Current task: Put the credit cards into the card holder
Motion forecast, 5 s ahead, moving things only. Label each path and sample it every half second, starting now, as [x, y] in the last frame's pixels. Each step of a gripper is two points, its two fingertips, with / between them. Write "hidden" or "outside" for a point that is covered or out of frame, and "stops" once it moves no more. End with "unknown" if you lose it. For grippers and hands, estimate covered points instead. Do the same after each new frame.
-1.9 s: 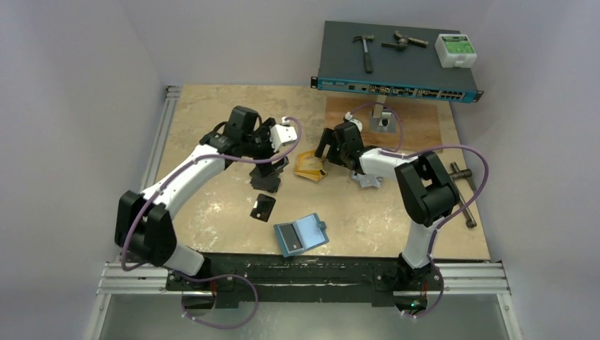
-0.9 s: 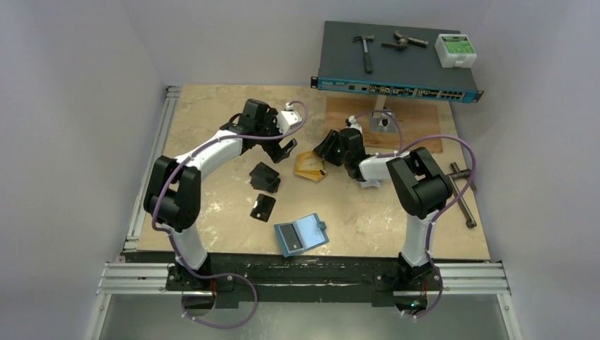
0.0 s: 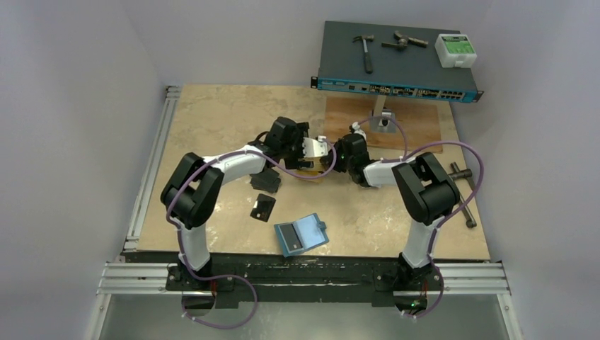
orange credit card: [310, 164] [310, 164] [310, 164] [306, 165] [286, 178] [277, 185] [274, 186] [271, 186] [273, 185] [275, 182] [282, 186]
robot's left gripper: [298, 133]/[301, 158] [300, 136]/[301, 162] [295, 136]/[298, 162] [276, 132]/[284, 158] [269, 162]/[270, 183] [265, 180]/[261, 197] [267, 180]/[265, 188] [267, 183]/[267, 183] [269, 180]/[269, 180] [270, 177]/[270, 177] [271, 174]/[271, 176]
robot's right gripper: [322, 159]/[324, 160] [327, 164]/[329, 165] [326, 161]/[327, 161] [321, 156]/[322, 156] [298, 171]/[299, 170] [290, 176]/[290, 175] [283, 176]/[283, 175] [279, 174]/[280, 173] [282, 187]/[286, 178] [278, 178]/[279, 175] [276, 178]/[276, 177]

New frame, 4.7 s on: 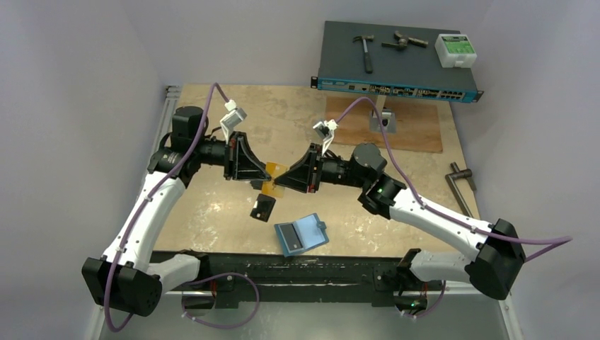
orange credit card: [276, 179] [287, 192] [304, 216] [306, 224] [307, 231] [316, 218] [325, 211] [331, 209] [330, 210] [327, 212] [320, 217]
blue card holder: [301, 234] [301, 234] [301, 234] [302, 233] [304, 233] [307, 225] [307, 223] [307, 223] [307, 223] [305, 223] [302, 223]
robot's left gripper: [271, 175]/[271, 176] [268, 175]/[269, 186] [264, 232]/[256, 250] [287, 228]/[277, 240] [287, 235]/[284, 238] [292, 225]/[289, 227] stops
robot's right gripper: [274, 180]/[275, 178] [281, 179]/[282, 179] [304, 215]/[305, 215] [308, 229]/[309, 229] [306, 229]/[307, 229] [315, 221]/[316, 221] [327, 208]/[328, 208] [330, 207]/[331, 207] [330, 209]/[331, 209] [327, 210]/[328, 210] [320, 214]/[321, 214]

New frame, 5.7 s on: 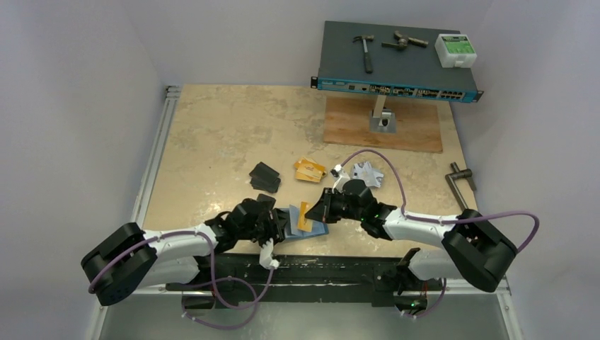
orange credit card: [306, 217] [304, 219] [303, 221] [304, 221] [305, 222] [307, 223] [308, 223] [312, 224] [314, 224] [314, 224] [320, 218]
robot's left gripper: [291, 216]/[284, 221] [285, 214]/[278, 221] [275, 195]/[273, 208] [273, 196]/[279, 205] [264, 220]/[284, 226] [272, 222]/[292, 225] [282, 221]/[291, 222] [288, 217]/[293, 217] [289, 217]/[295, 218] [297, 216]/[298, 216] [297, 210]/[297, 210]
robot's right gripper: [305, 214]/[306, 214] [302, 218]/[303, 218] [302, 218]/[303, 218] [302, 218]/[303, 218] [305, 220]/[306, 220] [306, 221]/[307, 221] [308, 220]/[309, 220] [312, 221]/[313, 221] [314, 221]/[315, 221] [314, 221]/[315, 222] [321, 214]/[321, 214]

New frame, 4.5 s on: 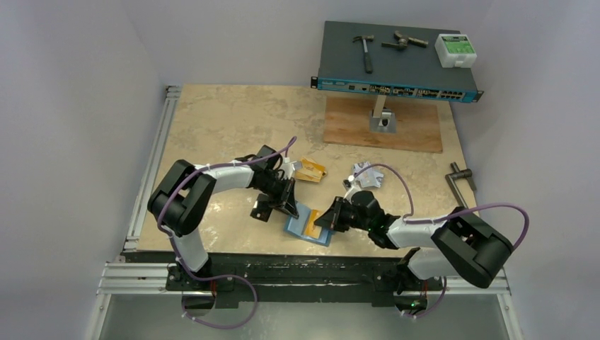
orange credit card: [314, 224] [320, 218] [319, 212] [314, 213] [311, 216] [308, 220] [305, 222] stops
robot's right gripper: [315, 221]/[316, 222] [321, 212]/[322, 212] [321, 211]/[322, 211] [314, 209]/[314, 210] [311, 213]/[311, 213] [310, 218]/[310, 219] [305, 220]/[305, 220] stops

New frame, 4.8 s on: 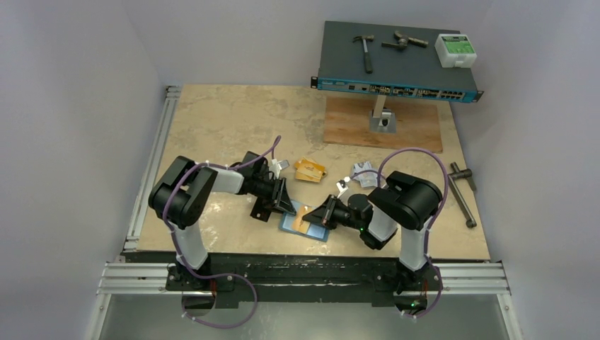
robot's right gripper: [303, 216]/[303, 216] [302, 216]/[302, 217] [294, 207]/[302, 211] [288, 204]/[304, 211] [290, 207]/[308, 213] [308, 210]/[322, 215] [309, 213]/[320, 218] [310, 216]/[318, 220] [307, 218]/[314, 222] [307, 219]/[315, 223] [302, 217]/[309, 221]

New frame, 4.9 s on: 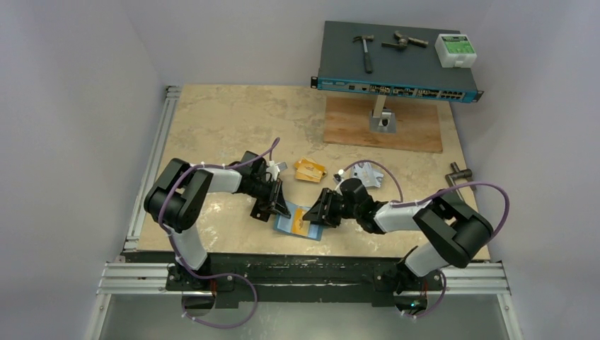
orange credit card: [301, 223] [300, 223] [299, 223] [298, 223] [297, 223] [296, 223] [301, 225] [308, 216] [314, 210] [329, 200] [328, 205]
blue card holder: [299, 221] [299, 221] [299, 221] [299, 221] [299, 221] [298, 221] [297, 222] [299, 222] [303, 215] [313, 210] [316, 211]
robot's left gripper: [289, 216]/[290, 215] [289, 216]/[290, 215] [289, 216]/[290, 215] [289, 215]/[290, 215] [288, 215]/[289, 215] [288, 215]/[289, 215] [287, 212]/[290, 211] [289, 212]/[291, 211] [294, 208]/[294, 208] [306, 202]/[309, 200] [295, 206]/[299, 203]
robot's right gripper: [303, 217]/[310, 221] [301, 217]/[306, 221] [298, 215]/[304, 220] [300, 217]/[308, 222] [299, 217]/[305, 221] [302, 219]/[303, 220] [306, 222]/[306, 223] [314, 212]/[315, 212] [314, 211]/[315, 212] [335, 198]/[336, 198] [333, 203]/[333, 203]

